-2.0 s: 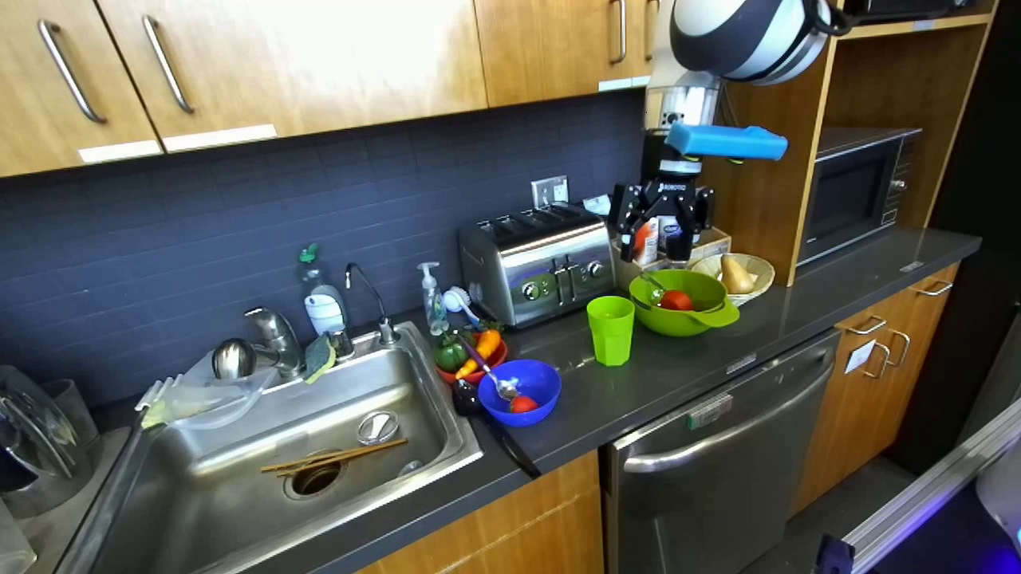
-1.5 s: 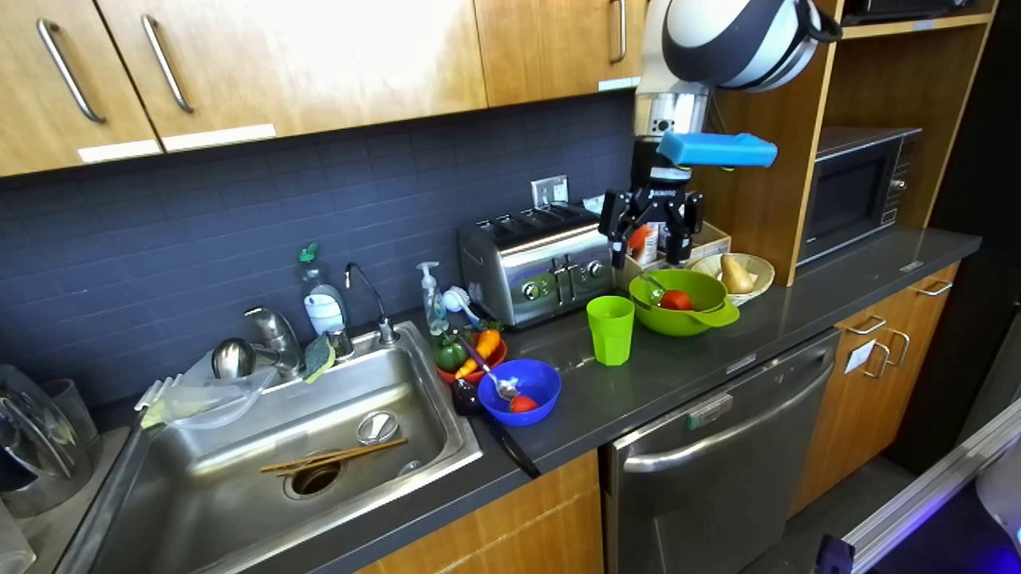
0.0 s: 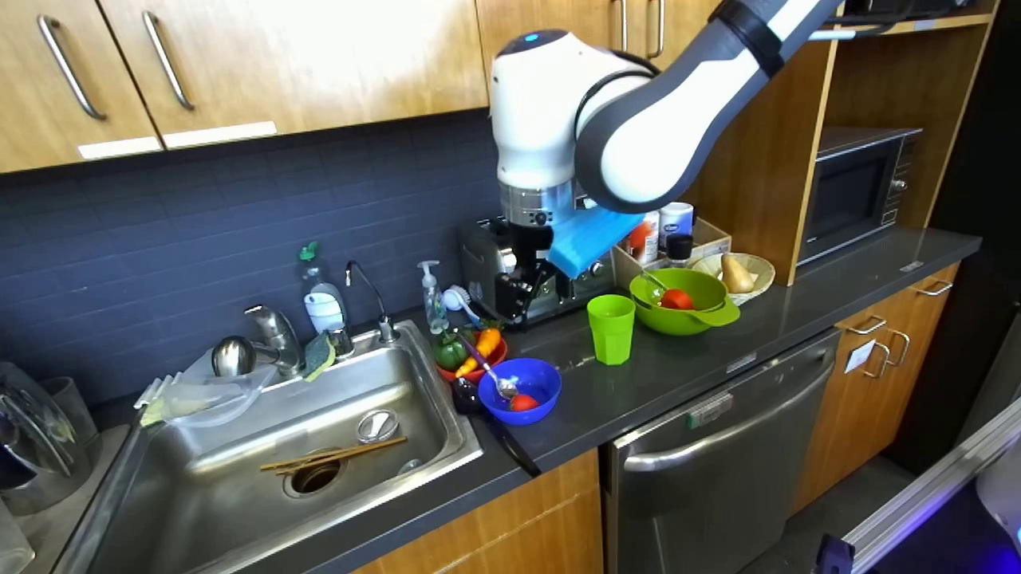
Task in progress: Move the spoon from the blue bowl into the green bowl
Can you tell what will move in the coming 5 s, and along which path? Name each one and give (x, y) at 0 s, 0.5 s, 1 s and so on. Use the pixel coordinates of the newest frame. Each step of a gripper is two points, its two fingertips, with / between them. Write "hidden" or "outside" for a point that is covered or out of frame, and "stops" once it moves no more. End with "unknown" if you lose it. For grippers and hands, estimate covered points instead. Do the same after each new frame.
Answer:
gripper: (560, 297)/(522, 328) (534, 303)/(497, 337) (511, 300)/(474, 333) (501, 314)/(464, 347) (487, 325)/(449, 357) (502, 322)/(467, 352) (508, 322)/(475, 352) (492, 328)/(457, 360) (494, 330)/(460, 362) (496, 330)/(463, 362) (492, 333)/(468, 356)

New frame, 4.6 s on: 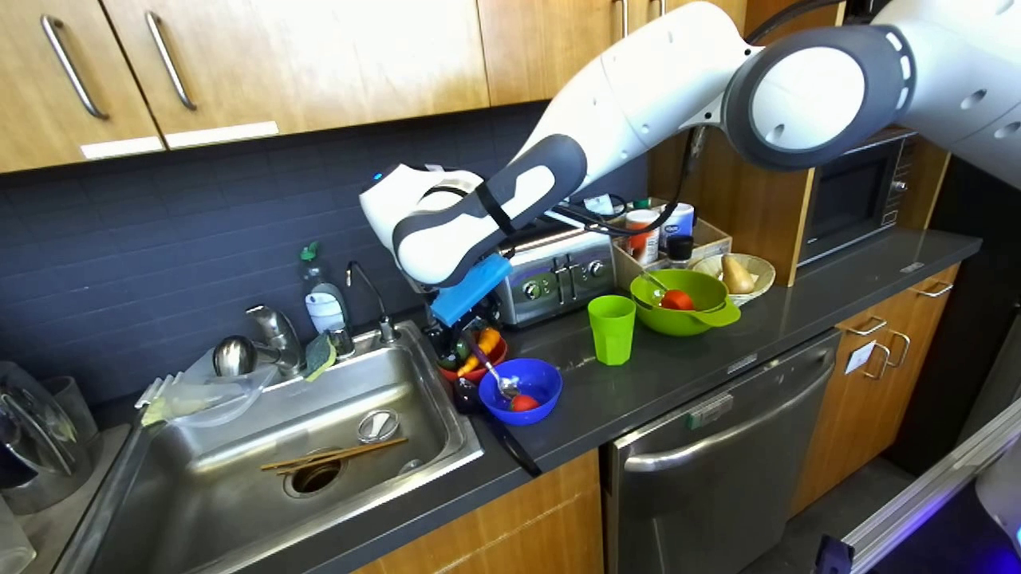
purple-handled metal spoon: (491, 367) (494, 362) (497, 358) (494, 353) (488, 337) (482, 312) (485, 291) (504, 283) (529, 271) (556, 254) (575, 250)
gripper: (496, 330)/(462, 361) (491, 335)/(470, 354) (482, 340)/(477, 345) (479, 335)/(473, 340) (474, 326)/(468, 330) (467, 299)/(461, 304) (475, 262)/(469, 266) (494, 265)/(487, 269) (517, 250)/(511, 254) (549, 234)/(542, 237) (574, 235)/(567, 238)

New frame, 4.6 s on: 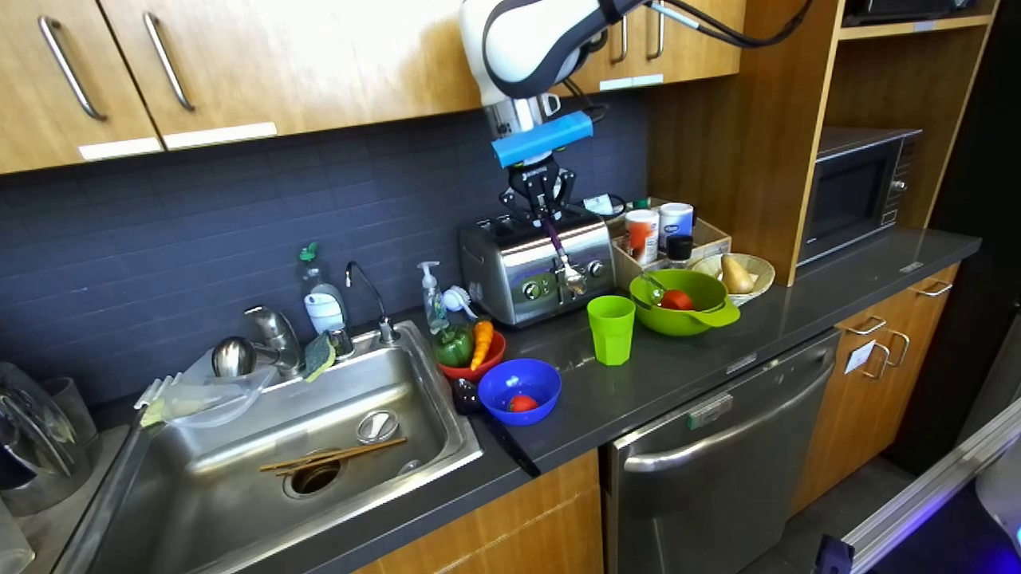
purple-handled metal spoon: (562, 252) (579, 249) (596, 247) (610, 242) (623, 234) (638, 235) (647, 241) (653, 249) (657, 258) (657, 265) (656, 269)
gripper: (554, 233)/(547, 236) (578, 235)/(571, 238) (593, 229)/(586, 231) (611, 225)/(604, 226) (624, 217)/(617, 217) (641, 219)/(634, 219) (650, 223)/(644, 223) (658, 228)/(652, 228) (660, 237)/(654, 237) (660, 243)/(654, 243) (655, 254)/(649, 254)

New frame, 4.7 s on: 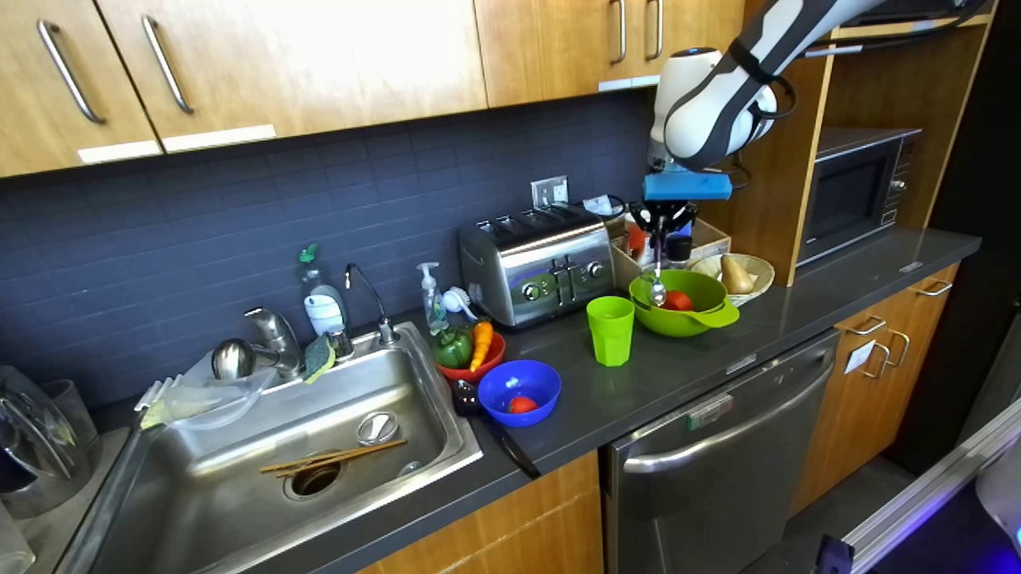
gripper: (659, 246)/(653, 246) (654, 256)/(648, 257) (653, 259)/(646, 259) (651, 263)/(645, 264) (651, 267)/(645, 268) (649, 269)/(643, 271) (648, 272)/(640, 273) (655, 270)/(627, 274) (660, 263)/(617, 270) (684, 256)/(635, 268) (701, 263)/(646, 277)

